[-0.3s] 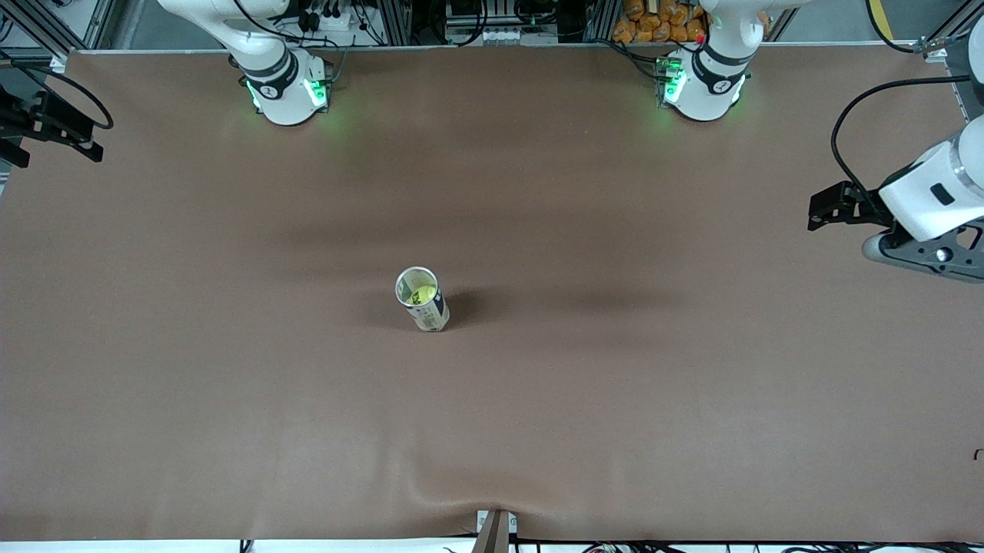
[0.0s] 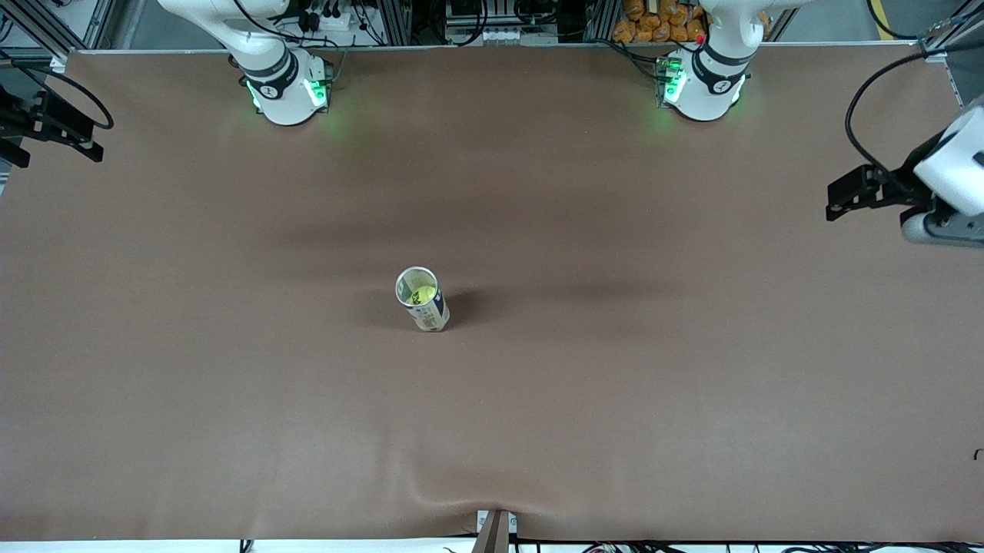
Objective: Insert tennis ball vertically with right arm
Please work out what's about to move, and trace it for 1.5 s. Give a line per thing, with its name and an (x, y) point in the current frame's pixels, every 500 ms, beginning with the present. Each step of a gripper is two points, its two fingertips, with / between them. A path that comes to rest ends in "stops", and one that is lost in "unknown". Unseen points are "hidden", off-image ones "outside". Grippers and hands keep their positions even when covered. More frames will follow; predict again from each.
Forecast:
robot's left gripper: (830, 216)/(899, 221) (837, 197)/(906, 194) (843, 189)/(909, 180) (855, 178)/(921, 168)

